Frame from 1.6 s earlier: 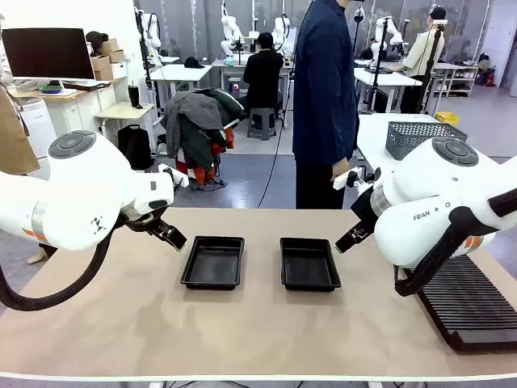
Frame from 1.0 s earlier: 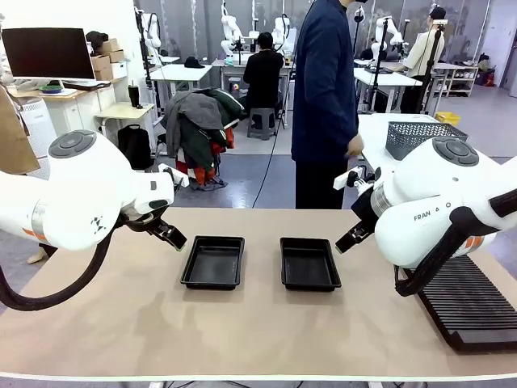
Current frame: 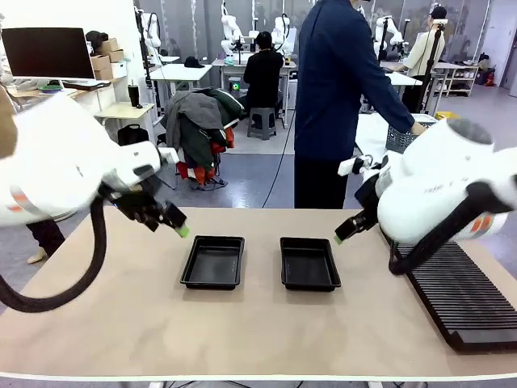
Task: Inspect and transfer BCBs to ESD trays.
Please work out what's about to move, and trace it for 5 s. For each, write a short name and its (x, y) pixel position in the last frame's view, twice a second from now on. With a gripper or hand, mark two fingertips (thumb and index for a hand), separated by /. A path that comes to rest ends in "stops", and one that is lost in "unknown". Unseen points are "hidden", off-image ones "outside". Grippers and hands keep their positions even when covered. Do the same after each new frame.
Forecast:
green circuit board: hidden hidden hidden hidden (414, 82) (416, 88) (417, 95) stops
hand on the left: (425, 136)/(432, 139) (432, 122)/(439, 122) (439, 107)/(446, 105) (435, 93)/(441, 90) (416, 78)/(420, 80) (405, 92)/(407, 94) (395, 105)/(394, 109) (388, 113)/(385, 117) (396, 99)/(395, 104) (410, 94)/(411, 99) (419, 93)/(420, 98)
hand on the right: outside outside outside outside (411, 78)/(418, 74) (410, 86)/(422, 78) (408, 94)/(426, 82) (407, 101)/(429, 86) (406, 98)/(425, 87) (406, 95)/(418, 90) (406, 94)/(416, 89)
robot's left gripper: (186, 238)/(158, 230) (146, 167)/(116, 178) (119, 99)/(87, 125) (98, 53)/(65, 85) (85, 39)/(51, 74) (76, 37)/(40, 73) (66, 28)/(29, 66) (63, 23)/(21, 58) stops
robot's right gripper: (364, 228)/(338, 241) (401, 180)/(373, 179) (461, 142)/(431, 125) outside/(500, 70) outside outside outside outside stops

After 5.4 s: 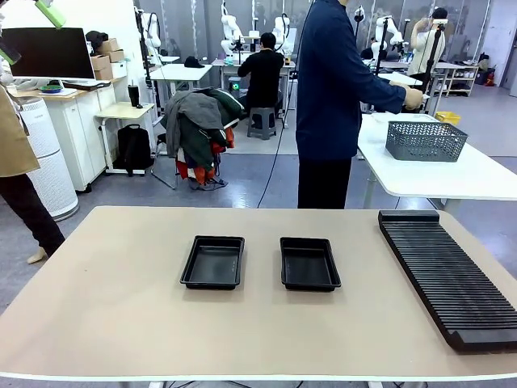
green circuit board: (419, 97) (418, 98) (418, 97) (420, 95) (424, 83) (417, 85) (416, 87) (416, 87) (407, 101) (396, 117) (384, 134)
hand on the left: (421, 95)/(422, 99) (420, 95)/(421, 99) (421, 92)/(422, 98) (422, 94)/(425, 99) (420, 82)/(424, 94) (417, 88)/(417, 94) (418, 91)/(417, 96) (418, 91)/(417, 96) (396, 106)/(395, 113) (367, 124)/(367, 133) (339, 142)/(340, 154)
hand on the right: (406, 94)/(417, 91) (406, 94)/(417, 91) outside outside outside outside outside outside outside outside (391, 127)/(393, 133)

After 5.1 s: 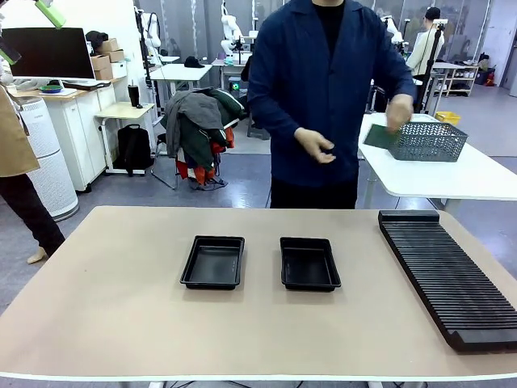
green circuit board: (382, 137) (449, 220) (451, 262) (455, 265) stops
hand on the left: (333, 145)/(334, 158) (296, 161)/(307, 166) (286, 162)/(296, 167) (281, 165)/(290, 169) (276, 172)/(284, 177) (281, 197)/(281, 203) (330, 177)/(326, 183) (380, 138)/(376, 142) (410, 127)/(414, 128) (422, 137)/(431, 137) (421, 138)/(430, 139)
hand on the right: (391, 127)/(393, 133) (450, 204)/(458, 213) (452, 248)/(457, 255) (454, 245)/(462, 252) (451, 207)/(469, 209) (367, 167)/(372, 169) (355, 158)/(357, 160) outside outside outside outside
robot's right gripper: outside outside outside outside outside outside outside outside outside/(512, 173) (492, 192)/(499, 217) (476, 217)/(491, 245)

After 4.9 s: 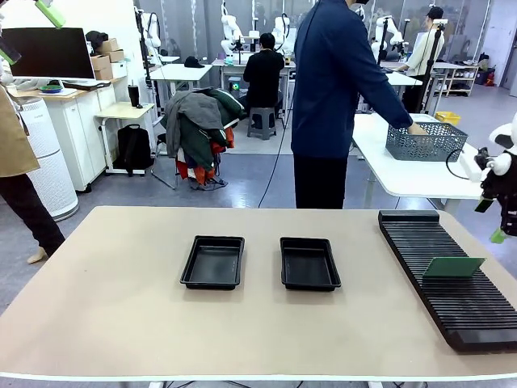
green circuit board: hidden hidden (440, 112) (419, 87) (422, 91) (425, 96) (427, 97) (427, 98) (427, 97) (421, 95) (421, 94)
hand on the left: (421, 138)/(431, 139) (425, 134)/(434, 134) (439, 110)/(446, 107) (422, 81)/(426, 83) (410, 90)/(411, 94) (397, 100)/(397, 105) (392, 103)/(390, 109) (392, 104)/(390, 110) (396, 106)/(393, 112) (412, 95)/(414, 99) (418, 93)/(418, 99)
hand on the right: outside outside outside outside outside (414, 99)/(435, 83) (415, 99)/(436, 84) (415, 99)/(436, 84) (415, 99)/(437, 84) (412, 94)/(427, 86) (409, 92)/(418, 88)
robot's right gripper: (479, 212)/(493, 241) (469, 231)/(488, 259) (462, 241)/(479, 269) (458, 247)/(473, 275) (455, 250)/(469, 277) (454, 254)/(466, 277) (455, 257)/(465, 277) (455, 260)/(463, 275) (455, 260)/(460, 270) (456, 262)/(459, 267) (461, 265)/(461, 265)

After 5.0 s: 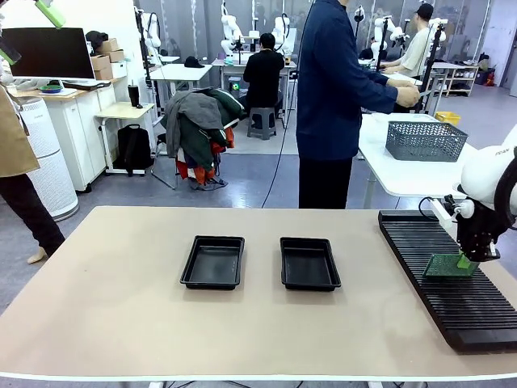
green circuit board: (452, 265) (452, 264) (462, 247) (487, 192) (502, 146) (508, 138) (487, 138) (448, 144) (409, 151) (344, 163) (275, 190)
hand on the left: (418, 93)/(418, 99) (430, 88)/(431, 94) (427, 95)/(428, 100) (427, 95)/(428, 100) (429, 93)/(429, 99) (426, 98)/(431, 99) (424, 98)/(429, 99) (423, 95)/(425, 97) (422, 91)/(422, 96) outside outside
robot's right gripper: (461, 265)/(461, 265) (461, 264)/(461, 265) (469, 249)/(470, 250) (503, 191)/(503, 192) outside outside outside (515, 140)/(515, 141) (433, 154)/(432, 154) (347, 167)/(346, 167) (274, 194)/(273, 193)

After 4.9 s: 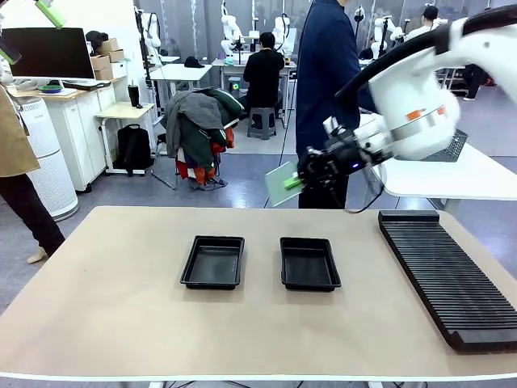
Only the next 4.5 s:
green circuit board: (285, 183) (235, 216) (217, 235) (207, 250) (205, 257) (205, 258) (205, 258) (206, 260) (208, 263) (212, 264)
hand on the left: outside outside (389, 91)/(388, 96) (390, 95)/(388, 101) (389, 99)/(386, 103) (385, 88)/(383, 93) (380, 80)/(380, 85) (388, 89)/(390, 94) (400, 95)/(403, 100) outside
robot's right gripper: (285, 188)/(285, 187) (238, 217)/(237, 217) (213, 237)/(212, 236) (208, 254)/(207, 253) (207, 260)/(206, 260) (206, 260)/(206, 260) (206, 260)/(206, 260) (206, 261)/(202, 258) (212, 262)/(203, 253) (226, 261)/(206, 249)

